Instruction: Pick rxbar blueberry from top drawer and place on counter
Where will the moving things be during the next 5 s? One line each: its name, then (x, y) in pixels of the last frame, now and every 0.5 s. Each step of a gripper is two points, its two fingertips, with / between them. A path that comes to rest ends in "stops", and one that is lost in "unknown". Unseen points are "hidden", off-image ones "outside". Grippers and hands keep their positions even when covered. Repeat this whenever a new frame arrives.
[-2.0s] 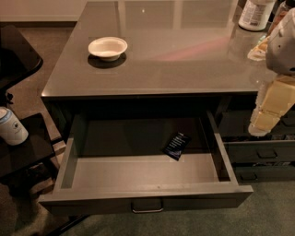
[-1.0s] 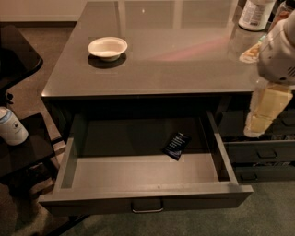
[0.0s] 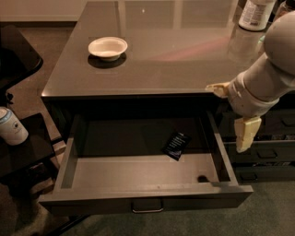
robot gripper with yellow fingers: (207, 88)/(240, 150) (194, 104)/(242, 155) (194, 104)/(243, 154) (180, 114)/(232, 158) (162, 126)/(214, 161) (154, 125)/(201, 155) (153, 121)/(195, 151) (158, 122)/(199, 151) (159, 125)/(201, 153) (156, 131)/(199, 155) (153, 135)/(198, 156)

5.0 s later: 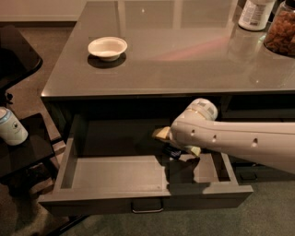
dark blue rxbar blueberry packet: (177, 146) (177, 146) (177, 146) (177, 146) (177, 146) (177, 146) (177, 146) (178, 146) (182, 147) (188, 149) (195, 150)
robot gripper with yellow fingers: (153, 135)/(198, 156) (153, 135)/(198, 155) (153, 135)/(197, 153) (153, 133)/(199, 150) (154, 134)/(200, 147) (157, 136)/(201, 146) (162, 137)/(200, 146) (170, 138)/(193, 144) (175, 139)/(194, 144) (181, 140)/(199, 145) (186, 142)/(206, 146)

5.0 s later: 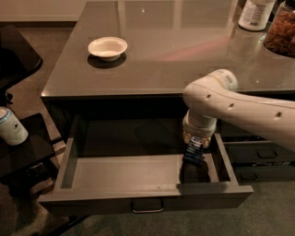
dark blue rxbar blueberry packet: (195, 150) (200, 142) (203, 124) (183, 107) (146, 99) (145, 95) (144, 91) (145, 83) (148, 80) (150, 77) (152, 77)
robot gripper with yellow fingers: (186, 142)/(206, 146) (190, 133)/(211, 137) (191, 116)/(214, 120) (171, 97)/(195, 103) (136, 89)/(160, 95) (136, 85)/(160, 92) (136, 81)/(159, 88) (141, 72)/(160, 82) (146, 68)/(162, 82) (150, 64)/(164, 81) (151, 62)/(165, 80)

